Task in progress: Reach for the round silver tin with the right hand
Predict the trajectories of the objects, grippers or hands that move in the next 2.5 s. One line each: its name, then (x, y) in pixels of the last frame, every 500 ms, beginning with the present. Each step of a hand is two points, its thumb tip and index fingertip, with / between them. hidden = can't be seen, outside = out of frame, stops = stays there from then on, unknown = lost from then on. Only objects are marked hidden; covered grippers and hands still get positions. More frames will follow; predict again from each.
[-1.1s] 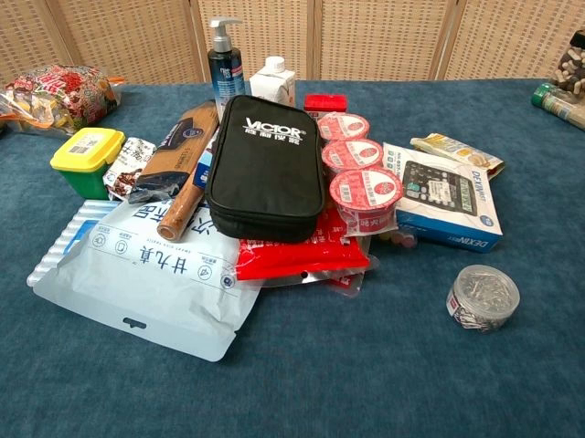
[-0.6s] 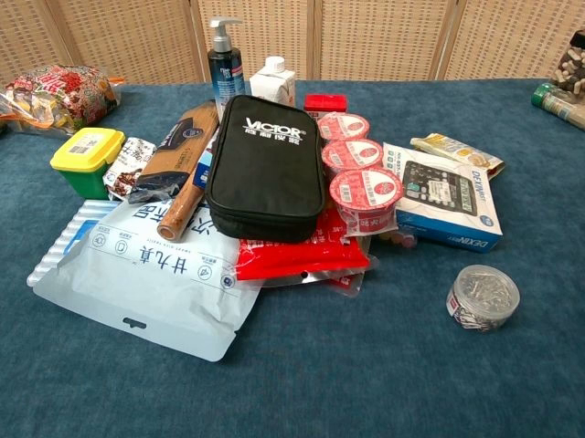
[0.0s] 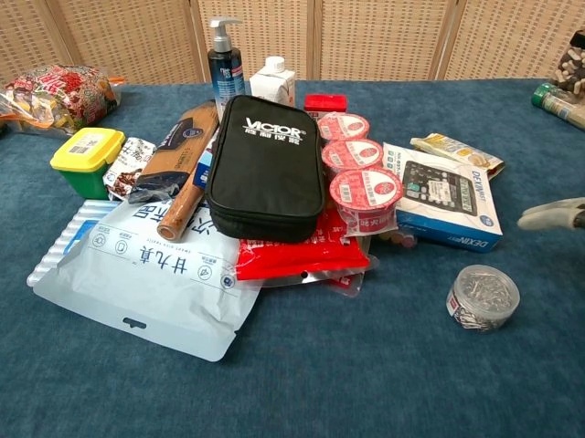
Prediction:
round clear tin of silver clips: (483, 297) (483, 297) (483, 297) (490, 306) (512, 299) (542, 250)
right robot hand: (583, 354)/(519, 223) (546, 363)/(465, 240) (522, 358)/(450, 250) (515, 351)/(464, 267) (527, 332)/(495, 265) (558, 287)/(526, 217)

